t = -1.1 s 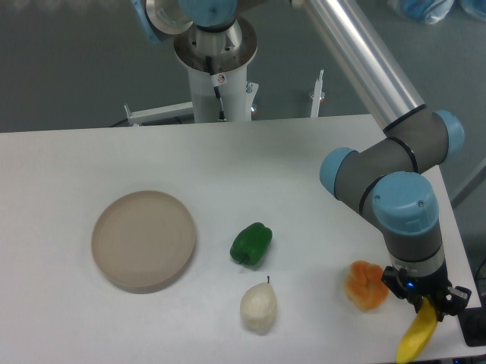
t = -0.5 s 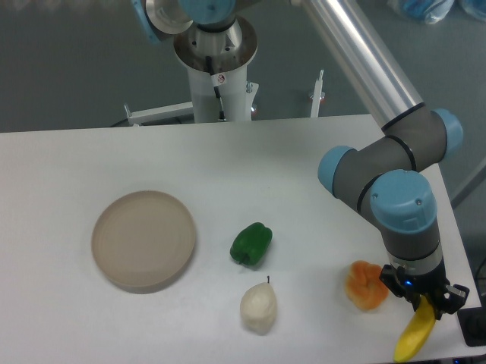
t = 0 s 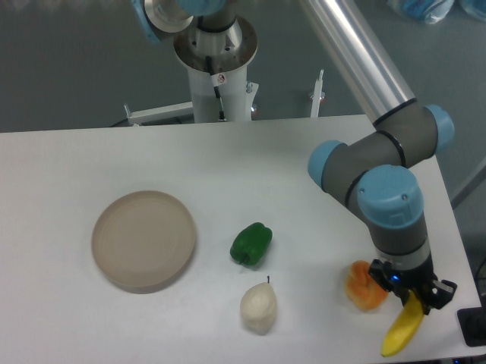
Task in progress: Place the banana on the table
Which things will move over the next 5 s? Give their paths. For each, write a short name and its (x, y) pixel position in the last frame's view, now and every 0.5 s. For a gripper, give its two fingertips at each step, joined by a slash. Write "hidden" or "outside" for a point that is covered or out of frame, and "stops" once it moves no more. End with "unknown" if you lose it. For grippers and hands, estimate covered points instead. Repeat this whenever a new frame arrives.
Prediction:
yellow banana: (409, 312) (374, 263) (355, 215) (354, 194) (346, 190) (339, 191) (335, 194) (333, 195) stops
gripper: (431, 312)/(413, 305) (393, 262)/(377, 256) (372, 218)/(359, 210) (368, 195)/(357, 187) (356, 195)/(345, 187) (348, 196)/(336, 189) (343, 199)/(332, 192) (341, 201)/(330, 193) stops

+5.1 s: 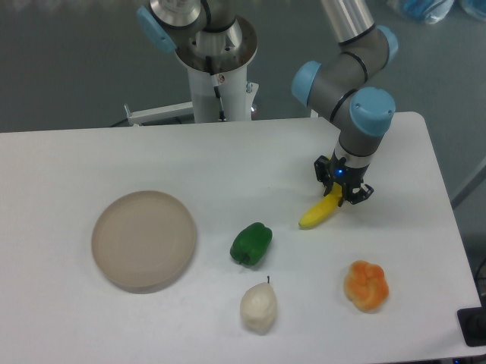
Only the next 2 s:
gripper: (341, 204)/(328, 194) (351, 209)/(326, 192) (373, 220)/(337, 200) (407, 227)/(364, 209) (414, 242)/(369, 223)

